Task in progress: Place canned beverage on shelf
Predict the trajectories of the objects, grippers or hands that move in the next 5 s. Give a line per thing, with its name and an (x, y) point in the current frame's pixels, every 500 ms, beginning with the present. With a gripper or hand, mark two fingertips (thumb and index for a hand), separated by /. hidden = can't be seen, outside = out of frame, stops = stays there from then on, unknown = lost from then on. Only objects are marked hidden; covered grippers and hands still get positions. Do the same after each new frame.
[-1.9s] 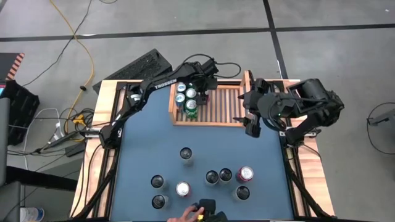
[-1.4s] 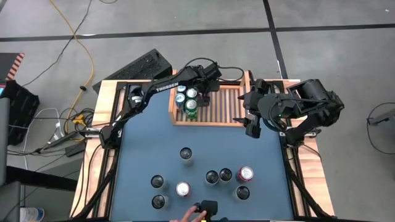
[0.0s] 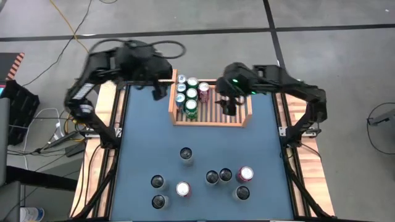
robot's left gripper: (170, 65)/(175, 81) (152, 66)/(159, 82) (151, 69)/(158, 85) (151, 68)/(158, 85) (151, 68)/(158, 85) (151, 68)/(158, 85) (158, 77)/(161, 94) (181, 115)/(178, 132) (179, 158)/(172, 176) (189, 180)/(182, 200) (194, 185)/(189, 202)
robot's right gripper: (215, 101)/(217, 86) (206, 95)/(206, 95) (201, 102)/(201, 102) (202, 95)/(202, 95) (203, 90)/(203, 90) (203, 94)/(203, 94) (208, 95)/(208, 95) (234, 94)/(234, 94) (240, 102)/(240, 102) (244, 119)/(244, 119) (254, 124)/(254, 124)

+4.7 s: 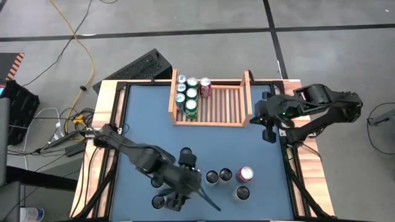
robot's left gripper: (196, 180)/(191, 198) (191, 186)/(185, 203) (190, 182)/(182, 199) (191, 184)/(183, 201) (190, 183)/(182, 200) (189, 183)/(181, 199) (188, 183)/(180, 199) (189, 185)/(180, 199) (188, 186)/(181, 198) (192, 178)/(187, 191) (205, 150)/(205, 165)

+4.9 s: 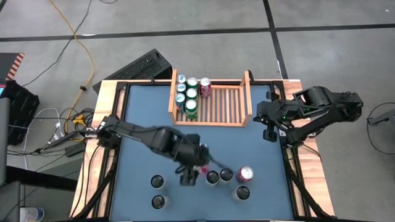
red soda can: (200, 168) (202, 131) (203, 95) (205, 91) (206, 96) stops
hand on the left: outside outside (189, 216)/(183, 219) (194, 216)/(187, 219) (200, 216)/(192, 218) (204, 216)/(196, 217) (204, 214)/(196, 213) (204, 214)/(195, 211) (203, 214)/(193, 210) outside outside
robot's left gripper: (202, 159)/(200, 173) (207, 109)/(209, 121) (200, 76)/(202, 87) (207, 87)/(208, 98) (209, 92)/(209, 102) (207, 94)/(206, 104) (207, 92)/(206, 103) (207, 90)/(206, 103) (205, 84)/(205, 98) (199, 76)/(201, 93) (196, 90)/(200, 109)
robot's right gripper: (254, 120)/(254, 120) (256, 110)/(256, 110) (255, 98)/(255, 98) (258, 93)/(258, 93) (258, 93)/(258, 93) (258, 93)/(258, 93) (258, 93)/(258, 93) (258, 93)/(258, 93) (259, 93)/(259, 93) (258, 114)/(258, 113) (260, 143)/(259, 130)

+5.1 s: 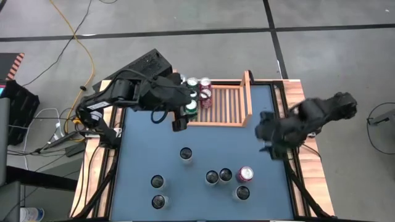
red soda can: (244, 175) (244, 175) hidden (244, 175) (244, 175) (243, 176) (242, 176) (240, 178) (239, 180) (237, 176) (234, 165)
slim silver can: (212, 178) (212, 178) (212, 178) (212, 178) (212, 178) (212, 178) (212, 178) (212, 178) (212, 178) (208, 179) (198, 182)
slim silver can: (225, 176) (225, 176) (225, 176) (225, 176) (225, 176) (225, 176) (225, 176) (225, 176) (225, 176) (222, 173) (215, 163)
robot's left gripper: (195, 92)/(198, 112) (189, 101)/(190, 122) (188, 102)/(188, 123) (187, 101)/(188, 122) (188, 98)/(191, 118) stops
robot's right gripper: (259, 151)/(256, 136) (246, 172)/(236, 161) (252, 177)/(240, 169) (256, 174)/(244, 167) (258, 174)/(245, 169) (254, 170)/(241, 166) (250, 174)/(237, 170) (249, 180)/(237, 175) (248, 185)/(236, 178) (244, 180)/(235, 170) (240, 163)/(236, 151)

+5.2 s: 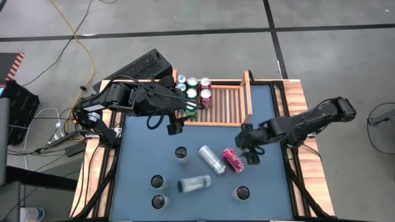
red soda can: (233, 160) (244, 154) (251, 150) (248, 145) (242, 138) (237, 135) (232, 139) (228, 143) (229, 144) stops
slim silver can: (194, 183) (186, 186) stops
slim silver can: (212, 160) (224, 150) (227, 147) (227, 147) (225, 148) (217, 153) stops
robot's left gripper: (189, 95)/(192, 115) (189, 95)/(193, 115) (188, 96)/(191, 116) (188, 96)/(191, 116) (187, 97)/(190, 117) (188, 97)/(192, 117) (188, 97)/(192, 116) (188, 97)/(192, 117) (197, 106)/(197, 126) (227, 131)/(217, 148) (239, 136)/(229, 149)
robot's right gripper: (240, 156)/(239, 144) (238, 149)/(243, 139) (244, 149)/(251, 141) (243, 149)/(249, 141) (232, 139)/(239, 133) (234, 133)/(241, 128) (226, 140)/(234, 134) (224, 149)/(233, 140) (233, 156)/(241, 146) (248, 165)/(254, 156) (252, 168)/(258, 158)

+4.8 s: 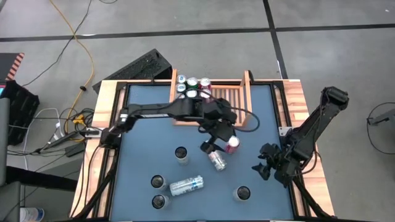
red soda can: (231, 145) (231, 145) (231, 145) (231, 145) (231, 144) (229, 138) (225, 131) hidden hidden hidden hidden
robot's left gripper: (236, 136)/(226, 151) (247, 136)/(237, 149) (246, 139)/(236, 151) (239, 139)/(230, 150) (238, 141)/(231, 150) (232, 132)/(232, 143) (221, 118)/(227, 128) (209, 107)/(219, 114) (206, 103)/(217, 107) stops

